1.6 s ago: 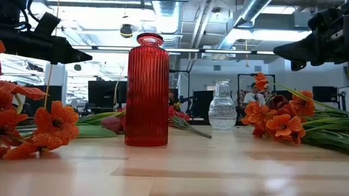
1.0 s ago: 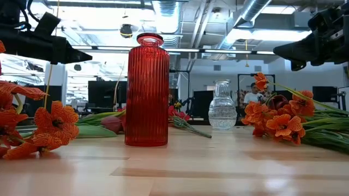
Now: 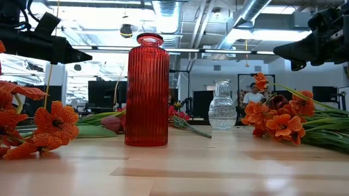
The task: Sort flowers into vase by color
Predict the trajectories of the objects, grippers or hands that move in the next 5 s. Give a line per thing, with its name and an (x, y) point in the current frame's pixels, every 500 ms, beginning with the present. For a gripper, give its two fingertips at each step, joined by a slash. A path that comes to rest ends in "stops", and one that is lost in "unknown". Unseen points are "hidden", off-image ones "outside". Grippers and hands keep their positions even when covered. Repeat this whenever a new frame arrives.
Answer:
robot's left gripper: (92, 58)/(92, 58) (92, 59)/(92, 59) (94, 57)/(94, 57) (92, 63)/(94, 56) (97, 65)/(100, 58) (80, 85)/(87, 81) (75, 108)/(84, 107) (80, 121)/(89, 120) (80, 126)/(86, 126) (83, 125)/(83, 125) (95, 100)/(95, 100)

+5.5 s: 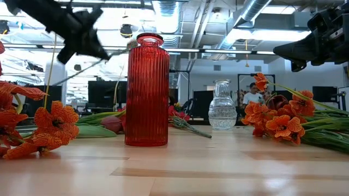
single flower with thick green stem: (112, 56) (111, 23) (137, 17) (153, 15) (155, 17) (157, 19) (156, 23) (159, 28) stops
robot's left gripper: (111, 56)/(111, 56) outside outside outside outside outside outside outside (123, 14)/(120, 1) (84, 76)/(82, 70) (70, 115)/(67, 117)

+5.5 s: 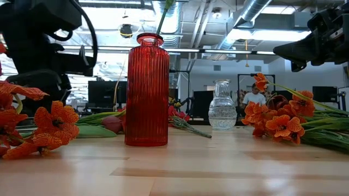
red flower bunch with long leaves: (105, 117) (104, 117) (105, 102) (108, 69) (111, 38) (121, 18) (139, 17) (151, 17) (157, 18) (160, 20) (162, 22)
robot's left gripper: (64, 132)/(61, 135) (66, 133)/(66, 134) (74, 112)/(74, 112) (93, 69)/(93, 69) (116, 32)/(116, 31) outside outside (155, 13)/(155, 13) (157, 29)/(158, 29) (158, 37)/(158, 36) (156, 40)/(159, 37)

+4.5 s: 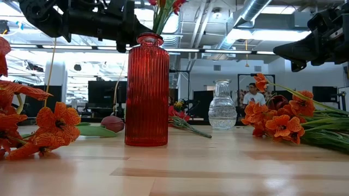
robot's left gripper: (158, 37)/(158, 36) (156, 40)/(159, 37) (152, 42)/(157, 37) (133, 42)/(137, 37) (123, 40)/(126, 34) (122, 43)/(125, 38) (121, 45)/(124, 40) (120, 49)/(122, 44) (120, 52)/(122, 47) (122, 57)/(123, 53) (122, 57)/(123, 53)
robot's right gripper: (274, 52)/(273, 53) (274, 52)/(273, 53) (274, 51)/(273, 52) (276, 32)/(271, 41) (276, 10)/(267, 26) (244, 8)/(240, 23) (211, 28)/(213, 43) (187, 67)/(196, 76) (182, 102)/(194, 105) (189, 119)/(198, 119) (189, 120)/(196, 120)

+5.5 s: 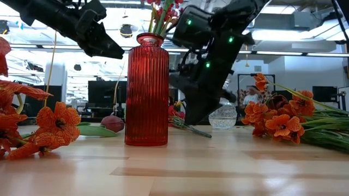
small red flower bunch: (180, 119) (172, 123) (164, 124) (164, 106) (171, 74) (183, 45) (194, 15) (200, 7) (206, 5) (205, 6) (201, 8)
robot's left gripper: (122, 57)/(123, 53) (122, 57)/(123, 53) (122, 57)/(123, 53) (122, 57)/(123, 53) (122, 56)/(123, 52) (122, 56)/(123, 52) (122, 57)/(123, 52) (123, 47)/(122, 42) outside outside outside
robot's right gripper: (189, 124)/(196, 125) (190, 132)/(194, 132) (191, 128)/(192, 128) (185, 107)/(185, 107) (191, 70)/(191, 70) (212, 46)/(212, 46) (222, 20)/(222, 20) (214, 2)/(214, 2) outside outside outside

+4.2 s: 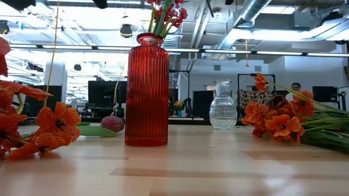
small red flower bunch: (208, 4) (203, 7) (201, 7) (201, 7) (201, 7) (201, 8) (166, 5) (135, 11) (130, 20) (135, 20) (139, 22)
robot's left gripper: outside outside outside outside outside outside outside outside (132, 14)/(132, 13) (141, 34)/(141, 34) (142, 44)/(143, 43)

